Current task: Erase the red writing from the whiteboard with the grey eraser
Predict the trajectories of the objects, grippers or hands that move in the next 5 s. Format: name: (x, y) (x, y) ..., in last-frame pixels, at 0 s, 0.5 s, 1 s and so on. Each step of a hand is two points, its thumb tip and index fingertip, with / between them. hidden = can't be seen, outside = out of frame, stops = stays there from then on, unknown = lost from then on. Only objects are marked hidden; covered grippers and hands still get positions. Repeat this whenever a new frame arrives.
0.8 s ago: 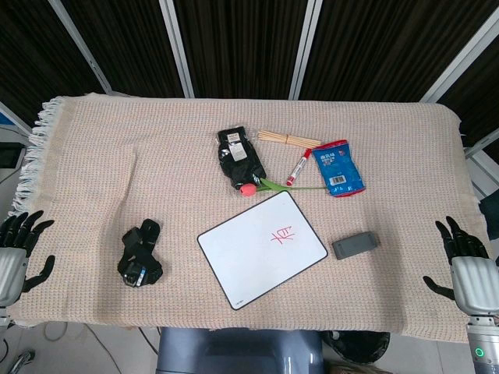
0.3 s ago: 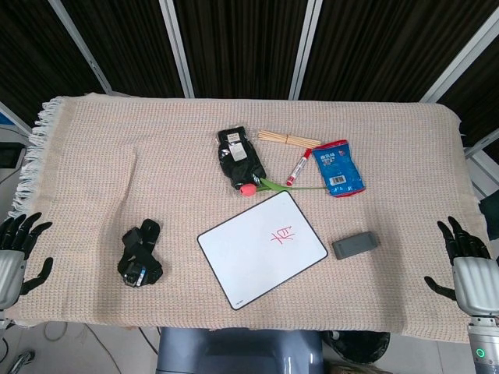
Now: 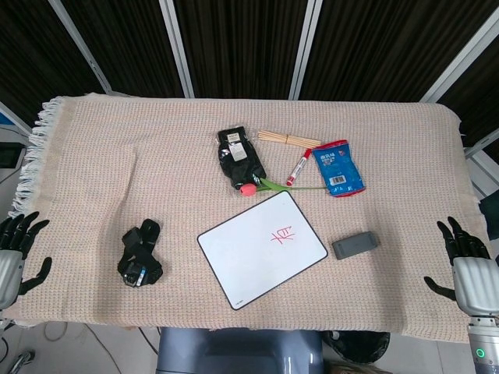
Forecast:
grey eraser: (355, 245) (355, 245) (355, 245) (355, 245) (355, 245) (355, 245) (352, 244) (328, 235) (294, 227) (277, 227) (279, 239)
right robot hand: (426, 278)/(438, 222) (414, 280)/(419, 223) (396, 277)/(390, 223) (377, 270)/(363, 223) (364, 261)/(347, 225) (358, 256)/(345, 231) (354, 254)/(343, 233) (331, 245)/(319, 224) (297, 236)/(285, 215) (280, 237)/(267, 216) (282, 249)/(268, 228)

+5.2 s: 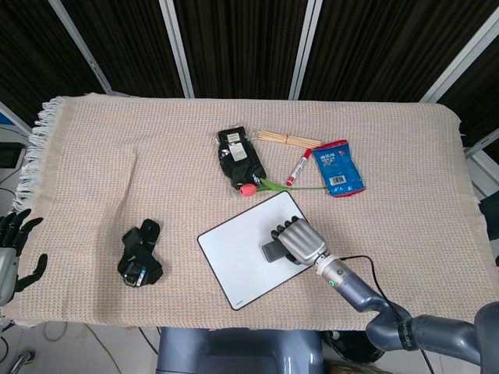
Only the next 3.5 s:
grey eraser: (285, 247) (288, 238) (288, 217) (298, 234) (331, 229) (360, 220) (365, 226) (366, 228)
right robot hand: (288, 256)/(273, 236) (291, 248)/(277, 228) (290, 227)/(278, 206) (301, 245)/(288, 224) (332, 240)/(322, 217) (360, 231)/(354, 207) (367, 236)/(360, 202) (370, 238)/(362, 189)

